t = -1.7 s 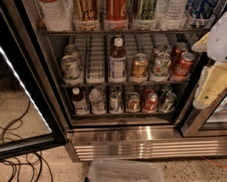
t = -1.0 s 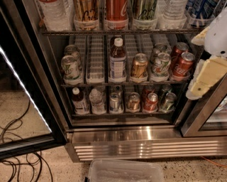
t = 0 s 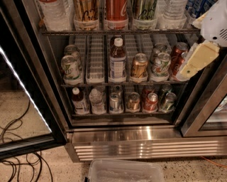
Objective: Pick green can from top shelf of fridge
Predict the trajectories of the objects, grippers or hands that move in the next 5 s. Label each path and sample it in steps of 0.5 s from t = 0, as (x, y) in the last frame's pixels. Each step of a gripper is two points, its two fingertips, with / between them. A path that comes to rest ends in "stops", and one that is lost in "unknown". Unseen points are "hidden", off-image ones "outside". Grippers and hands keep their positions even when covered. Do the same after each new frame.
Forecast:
robot gripper: (179, 77)/(193, 24) (163, 72)/(181, 16) (152, 68)/(172, 11) (143, 64)/(166, 8) (133, 61)/(160, 4) (127, 57)/(164, 2) (121, 54)/(167, 1) (116, 49)/(166, 2) (116, 49)/(169, 2) (126, 44)/(186, 5) (125, 37)/(187, 5)

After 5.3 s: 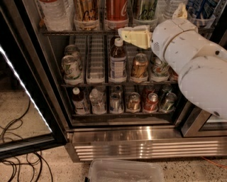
robot gripper: (120, 32)/(182, 4) (116, 26)/(174, 2) (117, 21)/(167, 1) (121, 17)/(164, 0) (125, 13)/(161, 0) (128, 9)/(160, 0) (131, 6)/(161, 0) (131, 6)/(160, 0) (132, 8)/(160, 0) stops

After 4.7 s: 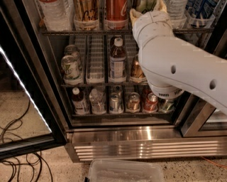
green LaCroix can: (145, 10) (145, 10) (145, 10) (145, 10) (145, 10) (145, 10) (145, 10) (144, 10) (143, 9) (144, 4) (144, 1)
robot gripper: (132, 10)/(159, 0) (132, 10)/(160, 0) (132, 7)/(161, 0) (132, 6)/(161, 0) (131, 6)/(161, 0) (130, 7)/(161, 0) (130, 7)/(160, 0) (131, 6)/(159, 0) (130, 6)/(157, 0) (131, 3)/(159, 0) (129, 0)/(157, 0)

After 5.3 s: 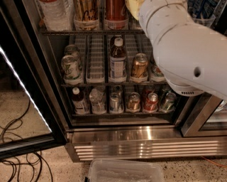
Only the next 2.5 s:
green LaCroix can: (143, 1) (141, 12) (139, 31) (136, 50) (134, 55) (133, 56)
robot gripper: (127, 0)/(155, 0) (127, 10)/(152, 4) (125, 31)/(147, 22) (122, 52)/(142, 41) (120, 56)/(141, 45) (119, 58)/(140, 47)

